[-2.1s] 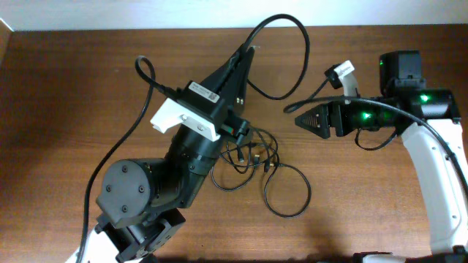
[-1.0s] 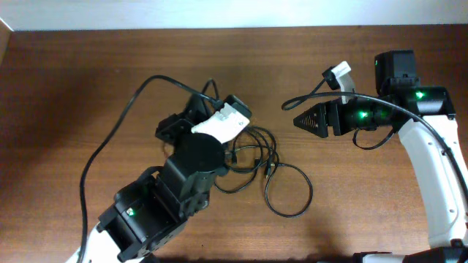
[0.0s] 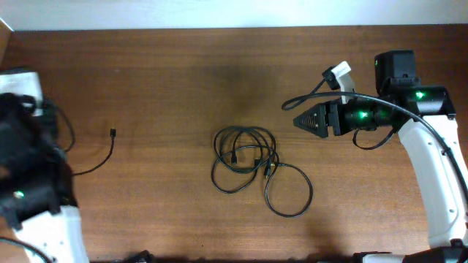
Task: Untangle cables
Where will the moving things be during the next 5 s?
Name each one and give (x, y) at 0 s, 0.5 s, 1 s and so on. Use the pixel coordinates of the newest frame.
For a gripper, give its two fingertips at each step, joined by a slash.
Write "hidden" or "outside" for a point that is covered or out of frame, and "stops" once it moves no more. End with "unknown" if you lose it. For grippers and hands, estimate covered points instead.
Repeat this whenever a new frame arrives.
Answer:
black cable with gold plug: (64, 144) (40, 149) (31, 161) (32, 172) (34, 178) (37, 182) stops
long black coiled cable: (245, 158) (245, 158) (245, 158) (245, 158) (245, 158) (245, 158) (245, 158) (245, 158) (245, 158) (245, 158) (248, 139)
short black looped cable: (266, 172) (266, 172) (266, 172) (266, 172) (266, 172) (266, 172) (266, 172) (266, 172) (266, 172) (266, 173) (270, 164)
robot's left gripper: (7, 108)/(7, 108) outside outside outside/(15, 149) (22, 201)/(39, 166) (30, 163)/(63, 135) (153, 133)/(188, 143) (200, 135)/(231, 145) (205, 142)/(226, 144) (216, 147)/(217, 147) (230, 121)/(230, 121)
robot's right gripper: (295, 122)/(311, 116) (296, 123)/(312, 118) (297, 124)/(313, 119) (297, 124)/(313, 119) (297, 123)/(313, 118) (297, 122)/(313, 116) (330, 107)/(348, 110) (358, 115)/(379, 120) stops

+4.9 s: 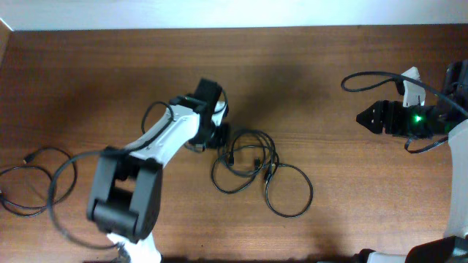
long black coiled cable: (244, 160) (264, 54) (267, 53) (253, 51) (168, 44) (124, 66) (105, 95) (90, 119) stops
short black looped cable: (268, 173) (279, 126) (265, 149) (258, 150) stops
robot's left gripper: (221, 146)/(221, 146) (233, 19)/(233, 19) outside outside outside (10, 16)/(10, 16) (31, 66)/(31, 66) (51, 100)/(87, 89) (40, 116)/(77, 103) (73, 102)/(107, 94) (178, 88)/(205, 101)
robot's right gripper: (358, 118)/(380, 122) (358, 118)/(380, 122) (352, 121)/(375, 122) (317, 136)/(336, 118) (317, 136)/(336, 118) (317, 137)/(336, 120) (317, 139)/(336, 122) (318, 141)/(337, 124) (318, 141)/(337, 124) (318, 140)/(337, 124) (326, 129)/(353, 119)

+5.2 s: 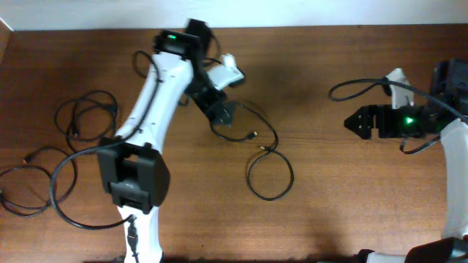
short black looped cable: (254, 150) (254, 150) (254, 150) (254, 150) (253, 147) (248, 133) (202, 105) (147, 73) (134, 63) (137, 68) (140, 69)
robot's left gripper: (210, 98)/(230, 121) (261, 122)/(262, 154) (285, 147)/(282, 176) (267, 132)/(279, 161) (268, 138)/(276, 163) (271, 150)/(271, 150) (213, 97)/(213, 97) (153, 60)/(153, 60) (121, 46)/(152, 51) (116, 51)/(152, 57) (163, 90)/(199, 103)
robot's right gripper: (345, 123)/(375, 122) (353, 120)/(384, 121) (383, 114)/(414, 127) (383, 114)/(414, 126) (383, 114)/(414, 126) (383, 114)/(414, 126) (383, 114)/(414, 126) (381, 118)/(411, 131) (381, 119)/(411, 132) (381, 120)/(410, 129) (364, 129)/(399, 127)

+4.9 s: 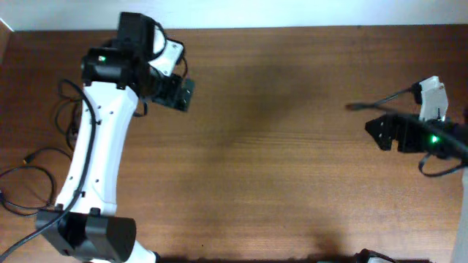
robot's left gripper: (153, 85)/(190, 96) (177, 94)/(211, 109) (177, 94)/(211, 109) (177, 94)/(211, 109) (177, 94)/(211, 109) (177, 94)/(211, 109) (175, 97)/(210, 113) (170, 134)/(206, 153) (164, 144)/(202, 161) (139, 159)/(177, 163) (128, 160)/(167, 160)
robot's right gripper: (367, 126)/(401, 126) (362, 133)/(399, 130) (357, 129)/(391, 130) (356, 124)/(388, 125) stops

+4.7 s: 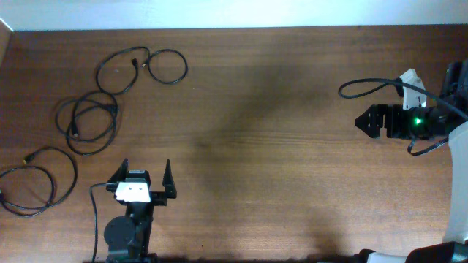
robot's right gripper: (357, 122)/(389, 124) (357, 122)/(389, 124) (357, 122)/(389, 124) (357, 122)/(389, 124) (359, 100)/(400, 87) (340, 127)/(389, 107) (332, 152)/(375, 137) (343, 156)/(383, 153) (341, 158)/(380, 157) stops

